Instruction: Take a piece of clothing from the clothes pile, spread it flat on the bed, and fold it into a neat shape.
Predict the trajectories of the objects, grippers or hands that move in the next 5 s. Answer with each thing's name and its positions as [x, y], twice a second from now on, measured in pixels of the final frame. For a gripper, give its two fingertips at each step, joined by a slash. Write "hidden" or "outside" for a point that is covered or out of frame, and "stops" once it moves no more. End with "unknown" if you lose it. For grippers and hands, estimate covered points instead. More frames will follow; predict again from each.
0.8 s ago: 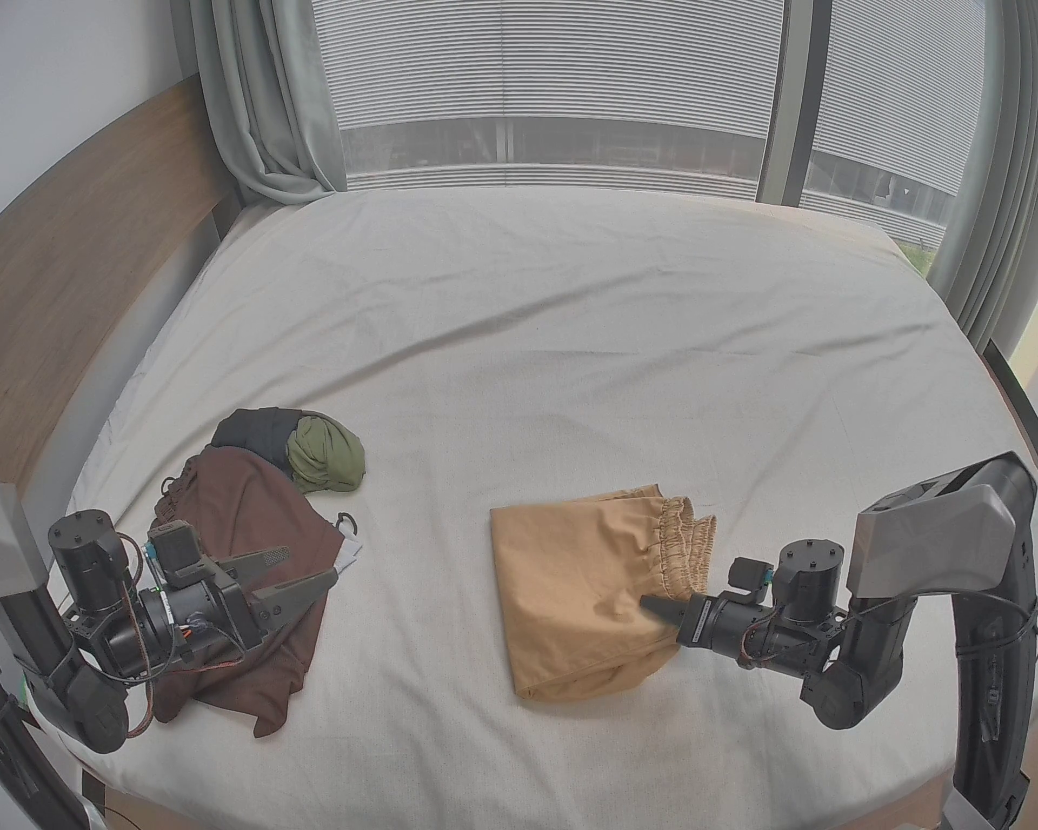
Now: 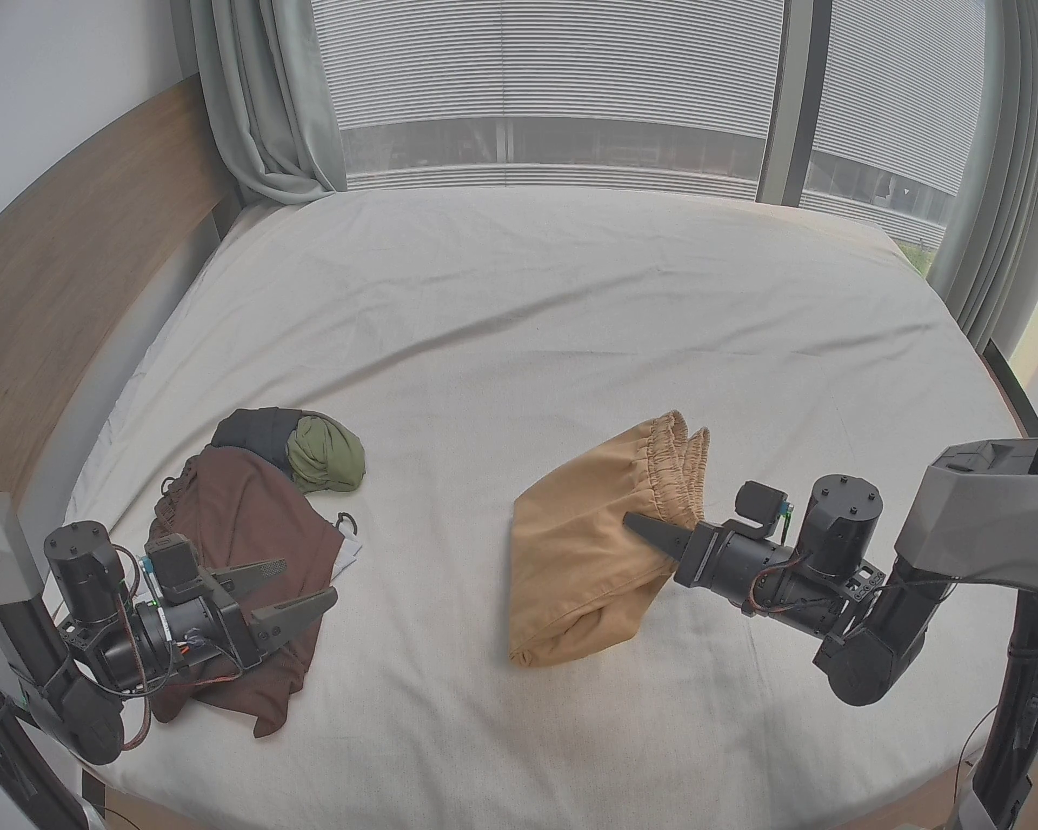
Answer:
tan folded shorts: [599, 543] [586, 517] [563, 481] [532, 439] [529, 422] [527, 436] [524, 459] [540, 494] [547, 503] stops
robot's right gripper: [631, 515]/[639, 516] [609, 483]/[618, 485] [584, 439]/[593, 442] [548, 393]/[558, 397] [537, 377]/[547, 382] [530, 361]/[541, 365] [540, 422]/[550, 425] [585, 491]/[596, 494] [584, 492]/[637, 506] [607, 435]/[662, 452] [564, 485]/[622, 495]

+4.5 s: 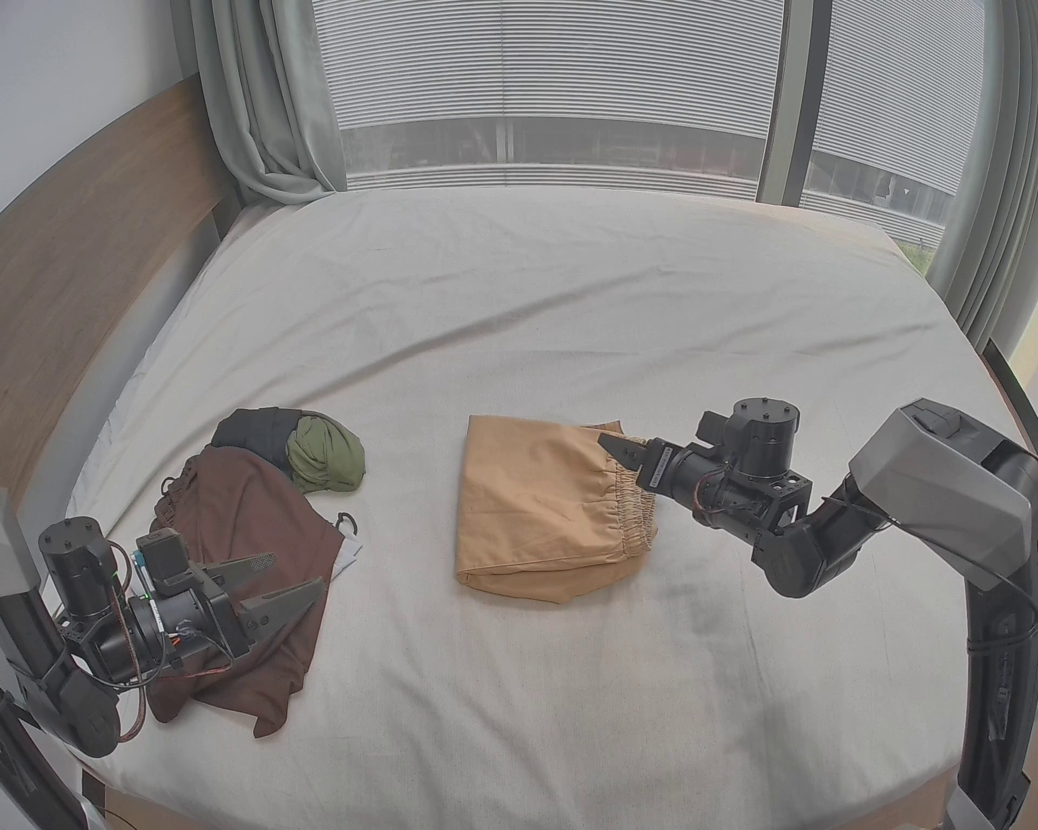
robot's left gripper: [273, 556]/[318, 583] [271, 555]/[316, 582] [284, 559]/[322, 593] [314, 568]/[347, 629] [303, 571]/[337, 665] [223, 529]/[262, 645] [187, 638]/[228, 776] [107, 714]/outside [50, 688]/[121, 741] stops
robot's right gripper: [607, 435]/[662, 452] [564, 485]/[622, 495] [571, 484]/[628, 493] [647, 472]/[708, 472] [786, 484]/[840, 473] [969, 469]/[1000, 461] [1033, 588]/outside [996, 658]/outside [985, 678]/[1036, 657] [980, 682]/[1034, 655] [978, 684]/[1032, 655]

